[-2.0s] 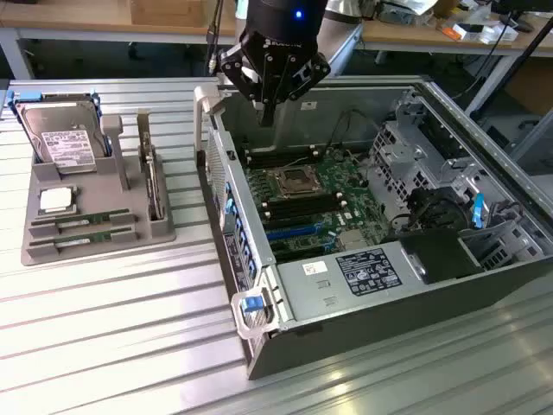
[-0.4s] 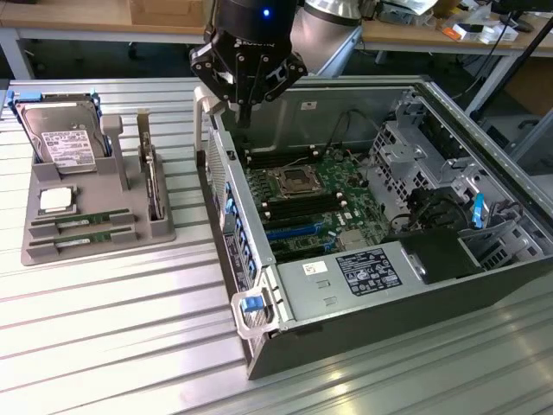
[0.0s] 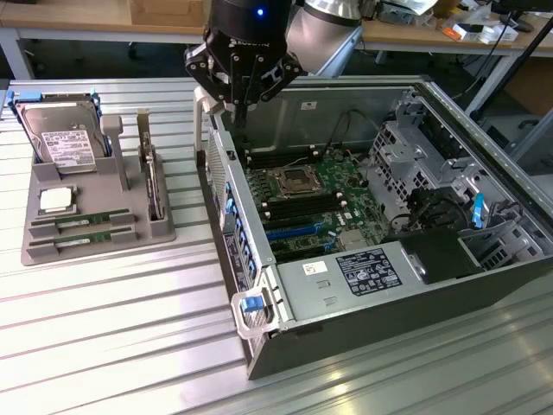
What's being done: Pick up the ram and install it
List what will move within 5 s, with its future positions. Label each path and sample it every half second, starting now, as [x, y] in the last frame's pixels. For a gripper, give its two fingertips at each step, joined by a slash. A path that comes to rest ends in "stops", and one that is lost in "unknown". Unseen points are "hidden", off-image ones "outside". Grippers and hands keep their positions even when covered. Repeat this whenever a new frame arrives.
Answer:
gripper: [239, 125]/[239, 125] [236, 125]/[235, 125] [231, 125]/[231, 125] [226, 126]/[226, 126] [220, 126]/[220, 126] [215, 126]/[215, 126] [210, 127]/[209, 127] [205, 127]/[204, 127] [201, 127]/[201, 127] [196, 127]/[195, 127] [190, 128]/[190, 128]

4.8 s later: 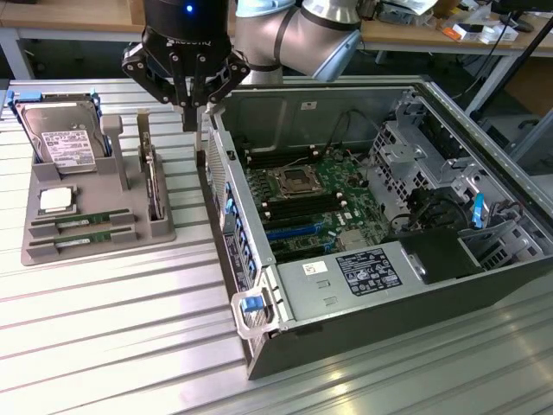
gripper: [193, 128]/[192, 128] [187, 128]/[187, 128] [181, 128]/[181, 128] [176, 129]/[176, 129] [171, 129]/[170, 129] [166, 129]/[166, 129] [162, 130]/[162, 130] [156, 130]/[156, 130] [150, 130]/[149, 130] [143, 131]/[142, 131] [136, 131]/[135, 131]

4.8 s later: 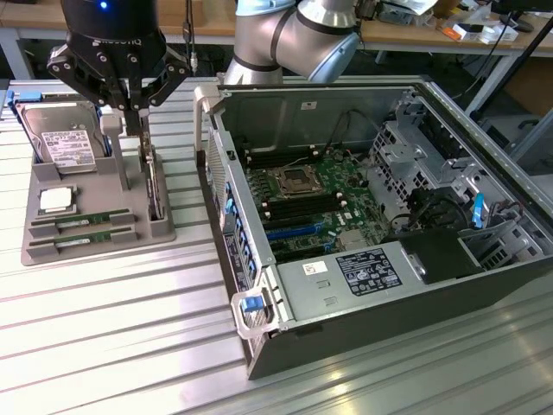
gripper: [139, 131]/[138, 131] [131, 132]/[131, 132] [125, 132]/[125, 132] [121, 132]/[120, 132] [114, 133]/[114, 133] [108, 133]/[107, 133] [101, 134]/[101, 134] stops

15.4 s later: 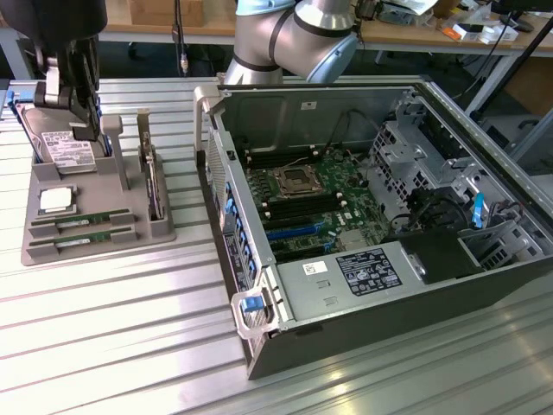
gripper: [89, 136]/[89, 136] [89, 136]/[89, 136] [88, 136]/[88, 136] [88, 136]/[88, 137] [88, 136]/[88, 137] [88, 137]/[88, 137] [88, 134]/[88, 140] [88, 129]/[88, 145] [88, 130]/[89, 146] [90, 134]/[90, 150] [90, 137]/[91, 153]

